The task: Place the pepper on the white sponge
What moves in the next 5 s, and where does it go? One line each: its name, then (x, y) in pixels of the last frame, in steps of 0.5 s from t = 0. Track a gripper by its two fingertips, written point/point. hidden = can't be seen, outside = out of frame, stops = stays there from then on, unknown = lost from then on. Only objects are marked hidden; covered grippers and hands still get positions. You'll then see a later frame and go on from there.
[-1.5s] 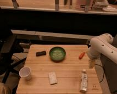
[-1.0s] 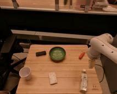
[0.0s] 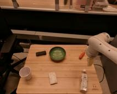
robot's right gripper: (88, 65)/(85, 53) (88, 65)/(84, 52) (87, 64)/(83, 52) (87, 64)/(83, 52) (87, 64)/(83, 52) (86, 64)/(82, 52) (86, 63)/(82, 52) (85, 62)/(81, 52) (85, 62)/(81, 52) (85, 62)/(80, 52) (84, 62)/(80, 52)

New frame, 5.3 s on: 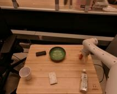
red pepper: (82, 56) (82, 56) (82, 56) (82, 56) (82, 55) (81, 55) (81, 55) (78, 55) (76, 55) (74, 56) (72, 57)
robot's right gripper: (84, 62)/(80, 53) (84, 62)/(80, 53) (83, 62)/(80, 54) (83, 62)/(80, 54) (82, 59)/(81, 57) (81, 58)/(81, 57) (79, 57)/(79, 56) (77, 56)/(77, 56) (75, 57)/(74, 56) (73, 58)/(73, 57) (72, 59)/(71, 58)

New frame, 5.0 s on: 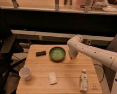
red pepper: (72, 57) (71, 58) (69, 59) (67, 61) (64, 64) (62, 66) (61, 68) (60, 70) (59, 71) (58, 72) (58, 72)
robot's right gripper: (72, 59)/(71, 58) (69, 60)/(69, 59) (67, 62)/(67, 61) (65, 64)/(64, 63) (63, 66)/(62, 66) (61, 69)/(60, 68) (60, 70)/(59, 70) (59, 72)/(58, 72) (57, 73)/(57, 73) (57, 74)/(56, 74) (57, 74)/(56, 74)

